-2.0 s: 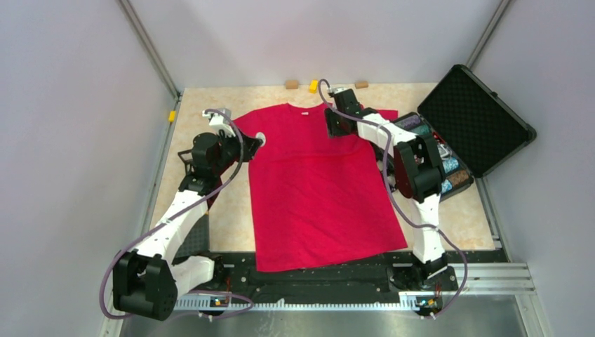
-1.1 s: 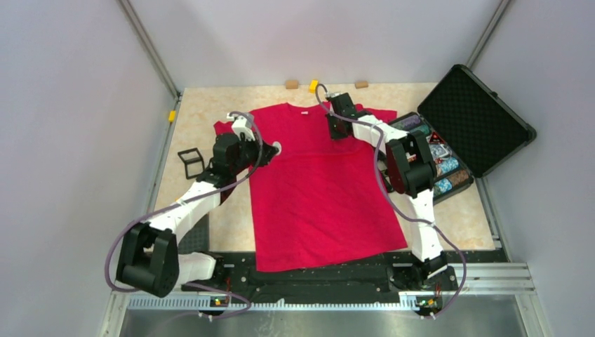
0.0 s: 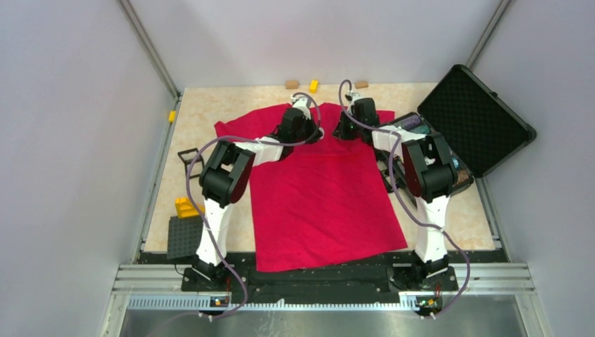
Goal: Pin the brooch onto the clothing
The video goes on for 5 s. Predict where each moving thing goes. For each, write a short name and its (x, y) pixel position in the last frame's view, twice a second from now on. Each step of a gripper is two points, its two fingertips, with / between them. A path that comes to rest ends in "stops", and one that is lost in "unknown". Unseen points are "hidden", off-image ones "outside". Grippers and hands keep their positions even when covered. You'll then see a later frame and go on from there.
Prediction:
round brooch: (320, 133) (323, 130) (325, 134) (325, 136) (326, 137) (326, 137) (327, 138) (327, 141) stops
robot's left gripper: (321, 134)/(321, 134) (324, 132)/(324, 132) (326, 136)/(326, 136) (327, 139)/(327, 139) (326, 139)/(326, 139) (328, 140)/(328, 140) (329, 141)/(329, 141) (329, 144)/(329, 144) stops
robot's right gripper: (333, 134)/(333, 134) (331, 132)/(331, 132) (329, 133)/(329, 133) (330, 136)/(330, 136) (329, 142)/(335, 141) (331, 141)/(334, 141) (331, 144)/(331, 144) (329, 147)/(329, 147) (328, 151)/(328, 151) stops

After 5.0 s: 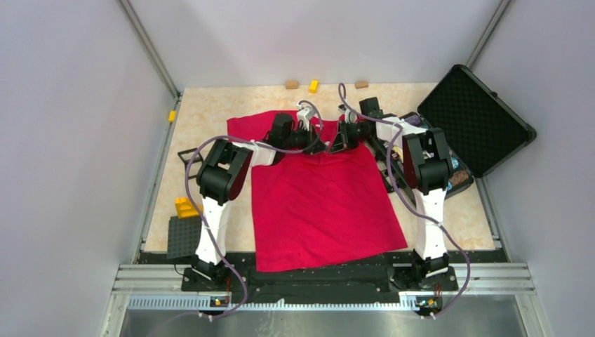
robot's right gripper: (328, 153)/(328, 153) (332, 151)/(337, 151) (340, 157)/(349, 154) (332, 155)/(341, 149) (334, 152)/(334, 152) (328, 156)/(328, 156) (326, 157)/(326, 157) (326, 157)/(326, 157) (327, 159)/(327, 159) (330, 159)/(334, 158) (333, 166)/(343, 160)

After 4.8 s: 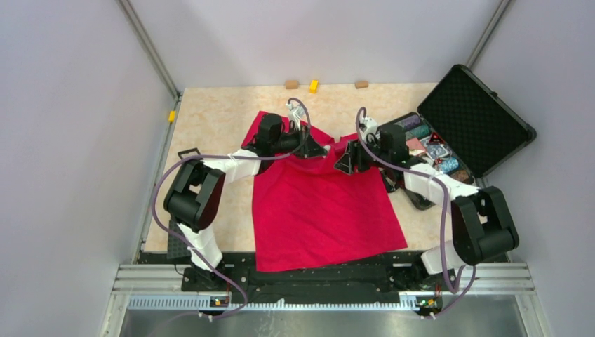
round brooch: (326, 150) (324, 153) (321, 155) (320, 155) (321, 158) (322, 165) (319, 175) stops
robot's left gripper: (327, 152)/(327, 152) (326, 155)/(326, 155) (323, 155)/(323, 155) (321, 155)/(321, 155) (321, 156)/(321, 156) (321, 167)/(321, 167) (319, 175)/(319, 175) stops
robot's right gripper: (335, 165)/(345, 161) (326, 162)/(335, 156) (329, 157)/(329, 157) (325, 161)/(325, 161) (325, 162)/(325, 162) (329, 180)/(338, 173) (324, 180)/(330, 171) (323, 183)/(327, 176) (322, 182)/(325, 177) stops

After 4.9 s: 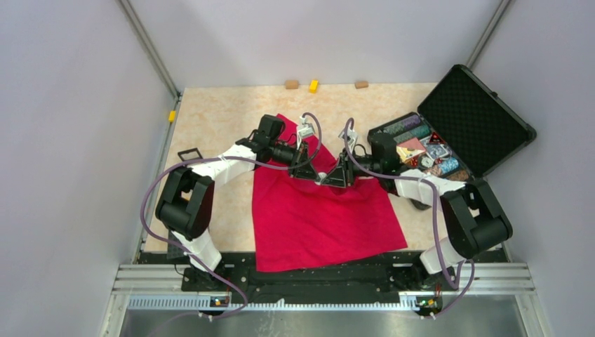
round brooch: (321, 178) (320, 175) (320, 172) (321, 169) (325, 169) (316, 208) (314, 215) (314, 215) (314, 215) (314, 214) (322, 181)
red T-shirt: (319, 201) (319, 201) (319, 201) (319, 200) (319, 200) (318, 202) (318, 202) (318, 202) (318, 202) (318, 202) (311, 191)
robot's left gripper: (321, 180)/(321, 180) (320, 178)/(320, 178) (320, 175)/(320, 175) (321, 171)/(321, 171) (319, 165)/(323, 171) (282, 139)/(294, 140) (272, 131)/(287, 129) (261, 121)/(281, 120) (258, 132)/(278, 133) (267, 131)/(267, 131) (241, 136)/(241, 136)
robot's right gripper: (321, 180)/(323, 178) (321, 177)/(322, 176) (321, 173)/(322, 173) (323, 169)/(325, 169) (330, 161)/(338, 159) (347, 160)/(362, 157) (347, 158)/(359, 158) (347, 161)/(358, 160) (346, 161)/(356, 159) (351, 160)/(351, 160) (382, 130)/(382, 130)

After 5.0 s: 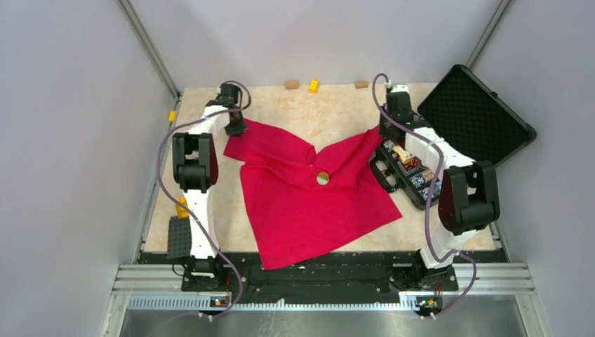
round brooch: (323, 178) (333, 133) (332, 137) stops
red T-shirt: (311, 190) (311, 177) (311, 178) (311, 179) (311, 179) (311, 179) stops
robot's left gripper: (239, 136)/(239, 136) (223, 137)/(223, 137) (229, 126)/(245, 119) (298, 154)/(310, 155) (333, 186)/(342, 190) (336, 204)/(343, 208) (332, 220)/(339, 224) (332, 211)/(342, 218) (303, 177)/(317, 177) (281, 182)/(295, 179) (279, 188)/(293, 185)
robot's right gripper: (385, 128)/(385, 128) (414, 109)/(414, 109) (396, 113)/(412, 114) (343, 124)/(352, 123) (326, 129)/(332, 129) (325, 123)/(331, 125) (325, 119)/(332, 121) (322, 118)/(335, 120) (335, 116)/(349, 111) (338, 124)/(349, 118) (341, 120)/(343, 119)

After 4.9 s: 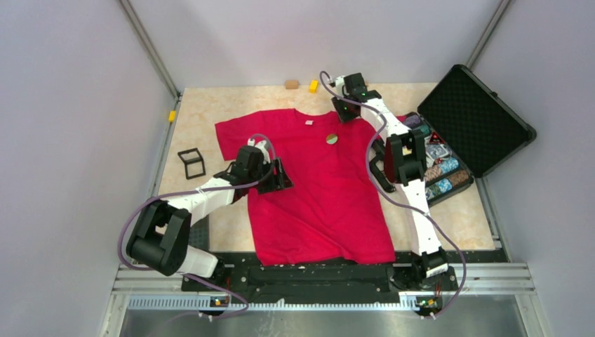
robot's left gripper: (279, 188)/(293, 185) (276, 199)/(290, 196) (279, 200)/(292, 196) (271, 151)/(286, 146) (247, 141)/(261, 134) (242, 144)/(254, 135) (237, 142)/(249, 133) (233, 142)/(245, 133) (226, 133)/(243, 121) (187, 112)/(214, 104) (191, 153)/(219, 147)
robot's right gripper: (340, 121)/(344, 119) (347, 114)/(347, 114) (345, 104)/(347, 103) (342, 104)/(360, 98) (368, 118)/(389, 115) (382, 124)/(397, 124) (386, 128)/(387, 128) (390, 128)/(390, 128) (388, 123)/(407, 124) (408, 108)/(437, 112) (415, 131)/(445, 137)

